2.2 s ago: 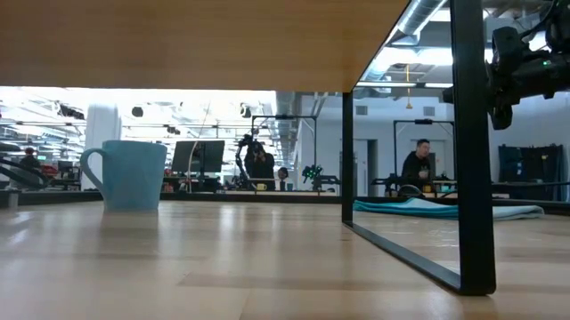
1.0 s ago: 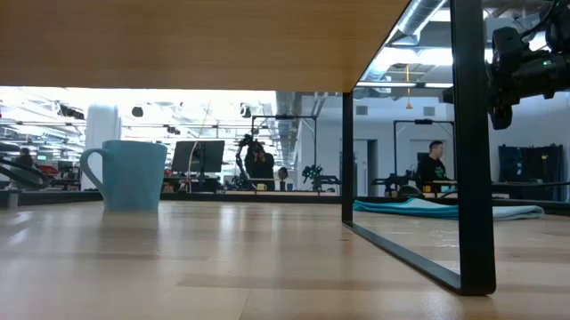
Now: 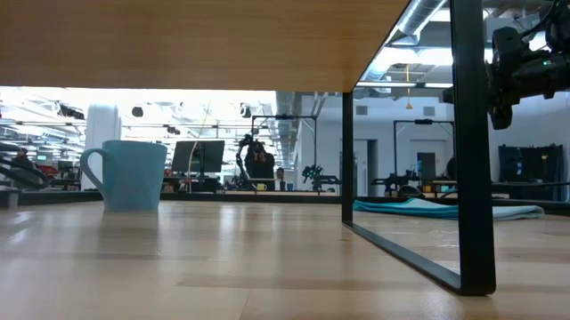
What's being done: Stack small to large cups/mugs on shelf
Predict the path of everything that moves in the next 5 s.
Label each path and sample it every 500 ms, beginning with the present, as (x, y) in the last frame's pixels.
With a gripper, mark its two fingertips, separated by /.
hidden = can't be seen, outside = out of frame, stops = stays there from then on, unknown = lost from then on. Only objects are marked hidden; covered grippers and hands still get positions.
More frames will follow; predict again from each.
light blue mug: (130, 174) (130, 174) (130, 174) (130, 174) (130, 174) (130, 174) (130, 174) (130, 174) (130, 174) (130, 174) (138, 147)
robot's left gripper: outside outside outside outside (160, 32)/(162, 31) (178, 97)/(171, 93) (173, 131)/(163, 126) (177, 141)/(166, 135) (171, 156)/(160, 153) (164, 162)/(161, 161) (158, 161)/(157, 161)

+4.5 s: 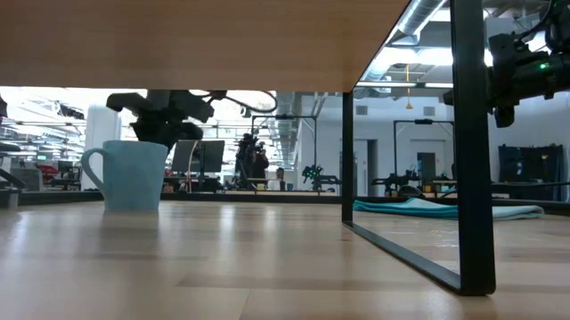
light blue mug: (130, 174) (138, 147) (144, 124) hidden hidden hidden hidden hidden hidden hidden hidden
robot's left gripper: (164, 162)/(161, 161) (158, 161)/(157, 161) (157, 107)/(157, 107) (161, 30)/(161, 30) outside outside outside outside outside outside outside

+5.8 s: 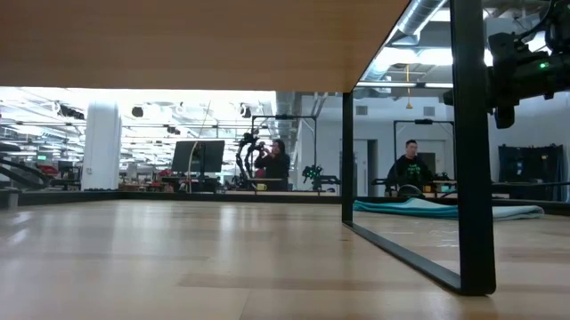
robot's left gripper: outside outside outside outside outside (119, 37)/(129, 32) (137, 55)/(144, 49) (149, 38)/(150, 25) (161, 37)/(163, 24) (152, 45)/(155, 35) (135, 61)/(143, 54)
robot's right gripper: (444, 96)/(446, 102) (444, 97)/(446, 102) (444, 96)/(446, 102) (444, 96)/(445, 101) (451, 47)/(447, 54) (452, 41)/(449, 47) (452, 44)/(449, 50) (453, 44)/(450, 50) (455, 37)/(451, 44) (451, 45)/(449, 52) (448, 56)/(447, 62)

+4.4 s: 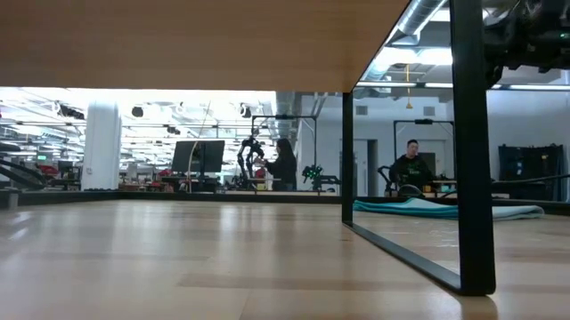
robot's left gripper: (155, 36)/(156, 24) (141, 58)/(147, 50) (137, 60)/(146, 53) (141, 82)/(153, 79) (143, 99)/(153, 96) (145, 102)/(155, 99) (146, 108)/(157, 105) (147, 118)/(158, 116) (147, 128)/(158, 126) stops
robot's right gripper: (456, 36)/(452, 44) (448, 56)/(447, 62) (447, 58)/(446, 64) (447, 59)/(446, 64) (446, 67)/(446, 72) (443, 75)/(443, 80) (442, 79)/(441, 84) (440, 98)/(440, 103) (437, 117)/(439, 120) (434, 131)/(436, 135) (432, 106)/(433, 110)

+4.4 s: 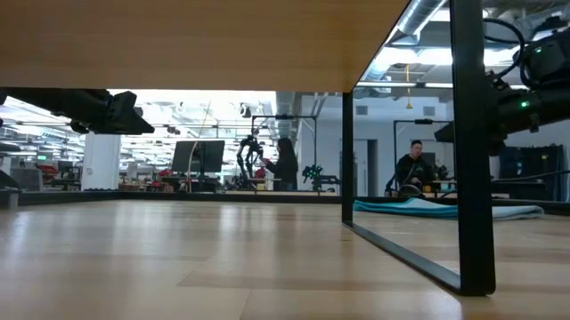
robot's left gripper: (147, 128)/(158, 126) (147, 128)/(158, 126) (146, 111)/(157, 108) (144, 102)/(155, 98) stops
robot's right gripper: (435, 134)/(437, 138) (432, 101)/(433, 105) (432, 108)/(433, 112) (432, 108)/(433, 112) (432, 108)/(433, 112) (436, 120)/(437, 124) (443, 103)/(445, 106) stops

